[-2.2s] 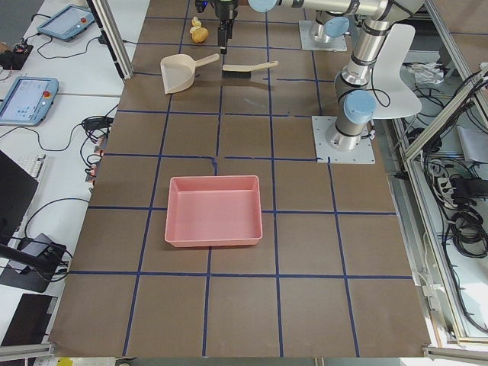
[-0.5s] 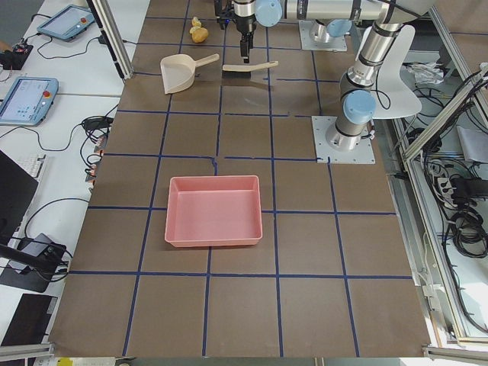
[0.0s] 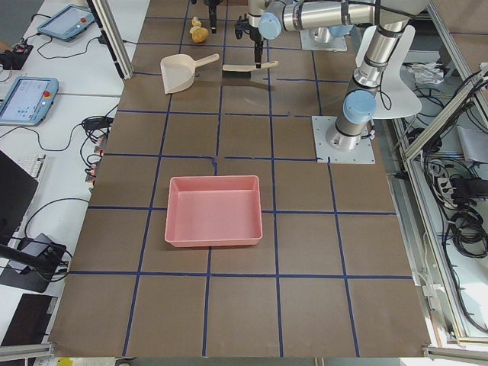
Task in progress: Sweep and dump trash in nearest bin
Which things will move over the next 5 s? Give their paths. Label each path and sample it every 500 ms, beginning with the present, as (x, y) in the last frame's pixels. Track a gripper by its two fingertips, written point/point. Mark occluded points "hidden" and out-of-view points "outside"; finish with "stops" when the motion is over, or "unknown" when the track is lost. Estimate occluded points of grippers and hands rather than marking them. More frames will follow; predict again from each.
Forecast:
beige dustpan: (181, 72) (181, 72) (181, 72) (181, 72) (181, 72) (178, 64) (175, 54) (186, 34) (197, 14) (205, 2) (205, 4)
hand brush with black bristles: (246, 70) (246, 70) (246, 70) (246, 70) (246, 66) (245, 64) (244, 61) (231, 49) (219, 37) (209, 29) (206, 29)
robot's left gripper: (259, 68)/(260, 56) (261, 70)/(261, 58) (265, 70)/(266, 60) (267, 72)/(268, 63) (268, 69)/(268, 66) (268, 67)/(269, 65) (267, 62)/(267, 59) (250, 45)/(250, 42) (241, 34)/(241, 31) stops
robot's right gripper: (216, 33)/(216, 23) (208, 51)/(209, 41) (208, 64)/(208, 54) (210, 69)/(210, 59) (211, 69)/(211, 62) (210, 66)/(210, 63) (204, 51)/(205, 48) (213, 20)/(213, 17) outside outside outside

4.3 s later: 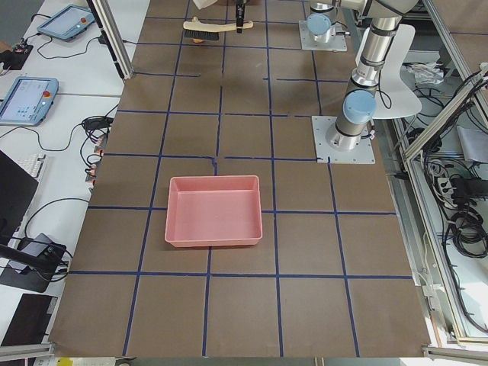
beige dustpan: (204, 2) (205, 3) (206, 5) (207, 6) (205, 9) (205, 11) (206, 13) stops
hand brush with black bristles: (210, 29) (207, 29) (204, 28) (201, 28) (203, 32) (205, 33) (206, 33) (207, 35) (208, 36) (208, 33) (209, 28)
round orange-yellow lump: (200, 35) (200, 35) (200, 35) (200, 35) (200, 35) (200, 35) (200, 35) (200, 34) (201, 31) (203, 27) (204, 24)
robot's left gripper: (239, 33)/(240, 30) (237, 33)/(237, 30) (234, 35)/(234, 32) (225, 29)/(225, 27) (227, 30)/(226, 29) (228, 33)/(227, 31) (230, 33)/(229, 31) (230, 35)/(230, 34) (230, 37)/(230, 36) (230, 36)/(230, 34) (229, 33)/(230, 31)

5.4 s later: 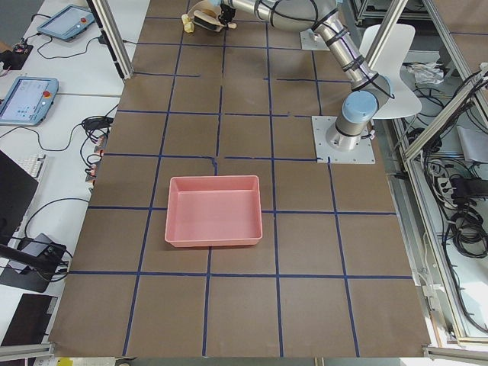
hand brush with black bristles: (210, 22) (201, 21) (192, 21) (184, 20) (179, 27) (190, 24) (200, 20) (207, 16) (214, 12) (215, 19) (215, 26)
small yellow sponge piece: (188, 27) (188, 27) (188, 27) (188, 27) (188, 26) hidden hidden hidden (203, 13) (205, 12) (207, 10)
pale bread piece: (185, 20) (185, 20) (185, 20) (184, 20) (184, 19) hidden hidden hidden (204, 8) (204, 6) (205, 3)
robot's left gripper: (227, 29)/(229, 27) (232, 23)/(234, 21) (222, 19)/(224, 17) (203, 31)/(205, 29) (195, 41)/(197, 39) (199, 40)/(201, 39) (211, 36)/(213, 34) (222, 27)/(225, 26) (227, 23)/(230, 21) (227, 24)/(229, 22) (227, 29)/(229, 27)

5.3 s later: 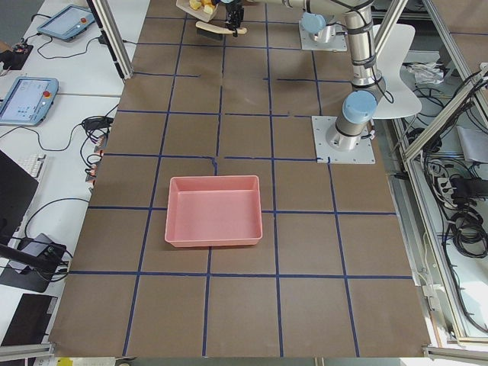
hand brush with black bristles: (216, 30) (228, 46) (241, 62) (246, 69) stops
robot's left gripper: (235, 36)/(237, 33) (262, 56)/(263, 53) (271, 68)/(271, 65) (268, 68)/(268, 66) (268, 70)/(268, 67) (268, 72)/(268, 70) (268, 74)/(268, 68) (268, 75)/(268, 65) (255, 64)/(256, 52) (236, 50)/(238, 36) (227, 45)/(230, 30)

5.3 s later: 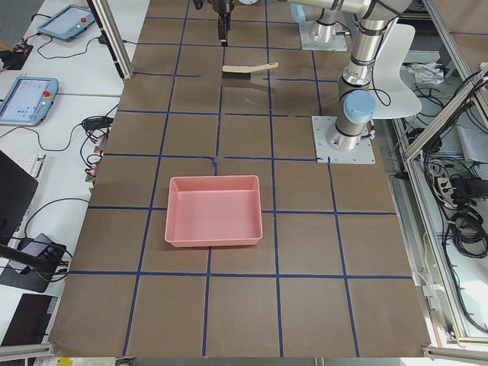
robot's left gripper: (225, 46)/(228, 31) (237, 52)/(241, 37) stops

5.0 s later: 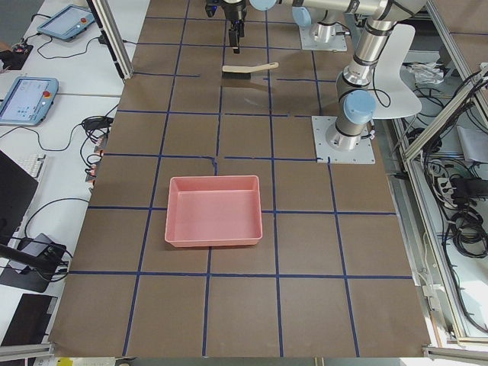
beige dustpan: hidden hidden hidden hidden hidden (188, 26) (185, 37) (182, 57) (178, 72) stops
robot's right gripper: outside outside outside outside outside (223, 10)/(222, 8) (214, 46)/(214, 43) (209, 68)/(209, 65) (209, 72)/(209, 69) (207, 72)/(208, 66) (198, 57)/(200, 49)

